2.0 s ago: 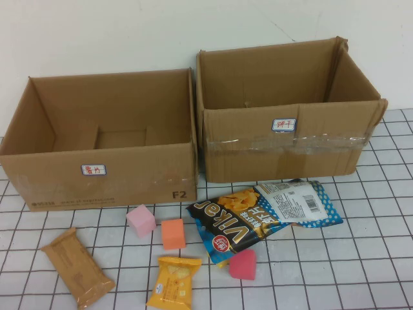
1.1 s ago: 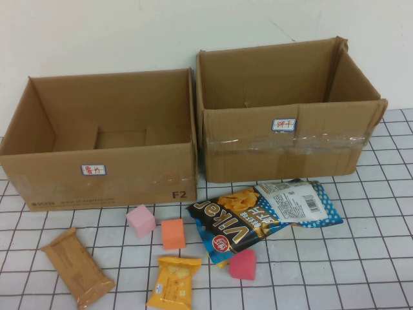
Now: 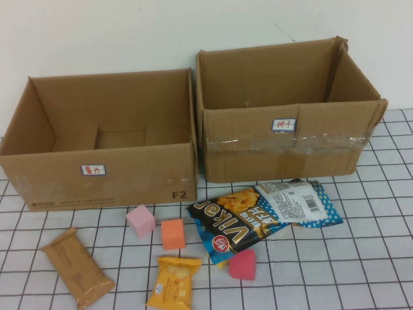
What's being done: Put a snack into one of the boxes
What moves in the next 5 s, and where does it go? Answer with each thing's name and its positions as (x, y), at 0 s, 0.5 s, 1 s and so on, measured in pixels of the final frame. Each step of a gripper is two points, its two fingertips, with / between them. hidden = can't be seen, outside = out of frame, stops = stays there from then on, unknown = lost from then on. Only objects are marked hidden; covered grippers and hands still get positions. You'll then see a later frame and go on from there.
brown wrapped snack bar: (78, 268) (78, 268) (78, 268) (78, 268) (78, 268) (78, 268) (77, 270) (72, 276) (75, 244) (86, 76) (194, 23)
robot's left gripper: outside outside (14, 278)/(14, 278) (47, 266)/(73, 256) (43, 275)/(87, 260) (54, 273)/(98, 264) (55, 282)/(98, 274) (54, 294)/(85, 291) (61, 278)/(94, 277) (71, 71)/(104, 68) (181, 23)/(210, 19)

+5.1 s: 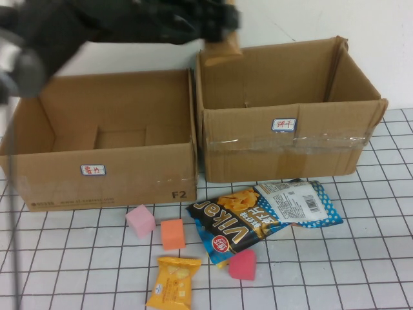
brown wrapped snack bar: (220, 18) (240, 77) hidden hidden hidden hidden hidden hidden hidden hidden hidden
small yellow snack packet: (174, 283) (174, 283) (174, 283) (174, 283) (174, 283) (173, 283) (185, 264) (219, 214) (252, 126) (264, 65) (253, 105)
blue and black chip bag: (261, 216) (261, 216) (261, 216) (261, 216) (261, 216) (261, 216) (269, 210) (288, 193) (295, 201) (287, 228) (287, 228)
robot's left gripper: (207, 22)/(235, 20) (227, 59)/(258, 65) (179, 43)/(182, 45) (141, 138)/(141, 138) (139, 262)/(142, 262) (155, 275)/(192, 282) (154, 282)/(185, 291) (170, 274)/(195, 282) (245, 101)/(272, 110) (257, 48)/(279, 61) (215, 75)/(234, 87)
robot's right gripper: outside outside outside outside outside (411, 260)/(411, 260) (409, 261)/(409, 261) (409, 260)/(409, 260) (408, 259)/(408, 259) (408, 259)/(408, 259) (401, 254)/(401, 254)

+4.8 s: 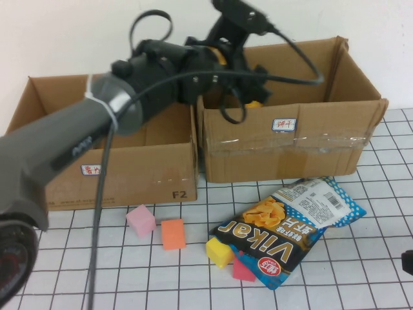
blue and black chip bag: (287, 228) (287, 228) (286, 227) (282, 226) (272, 222) (270, 220) (258, 202) (247, 172) (187, 82) (125, 66) (127, 86)
yellow foam cube: (221, 250) (221, 250) (220, 249) (218, 247) (215, 243) (217, 245) (209, 246) (204, 246) stops
robot's left gripper: (235, 60)/(262, 77) (207, 36)/(208, 37) outside (118, 77)/(118, 77) (106, 110)/(106, 111) (109, 117)/(109, 117) (109, 105)/(109, 105) (84, 103)/(85, 103) outside outside outside
robot's right gripper: (405, 261)/(405, 261) (378, 248)/(379, 248) (333, 249)/(347, 262) (315, 222)/(327, 240) (271, 222)/(287, 236) (282, 219)/(287, 222) (262, 209)/(265, 212) (261, 169)/(263, 171) (198, 87)/(199, 87) (138, 69)/(139, 69) (135, 70)/(144, 70)

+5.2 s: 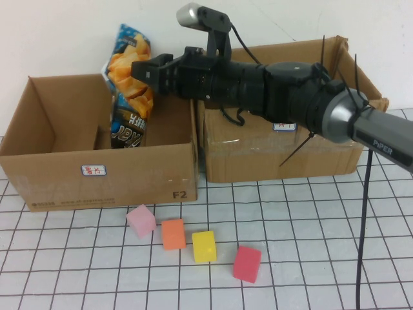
blue and black chip bag: (128, 94) (128, 94) (128, 94) (126, 96) (123, 98) (123, 100) (124, 101) (123, 102) (117, 107) (112, 113) (108, 116)
robot's left gripper: outside outside outside outside outside outside (38, 157)/(38, 157) (85, 95)/(85, 95) (149, 113)/(149, 113) (108, 140)/(108, 140) (71, 98)/(71, 98)
robot's right gripper: (134, 69)/(144, 69) (120, 55)/(135, 54) (135, 68)/(135, 67) (128, 105)/(128, 105) (113, 129)/(113, 129) (110, 109)/(110, 109) (204, 64)/(204, 64) (303, 88)/(303, 88) (400, 117)/(400, 117) (409, 118)/(409, 118) outside

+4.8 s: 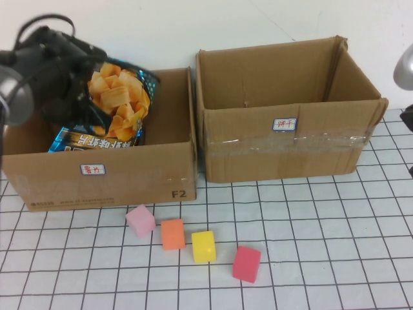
robot's left gripper: (65, 117)/(65, 117) (62, 61)/(63, 61) (28, 93)/(28, 93) (8, 195)/(9, 195) (15, 216)/(15, 216) outside outside outside stops
robot's right gripper: (410, 116)/(410, 116) outside outside outside outside outside outside outside outside outside outside

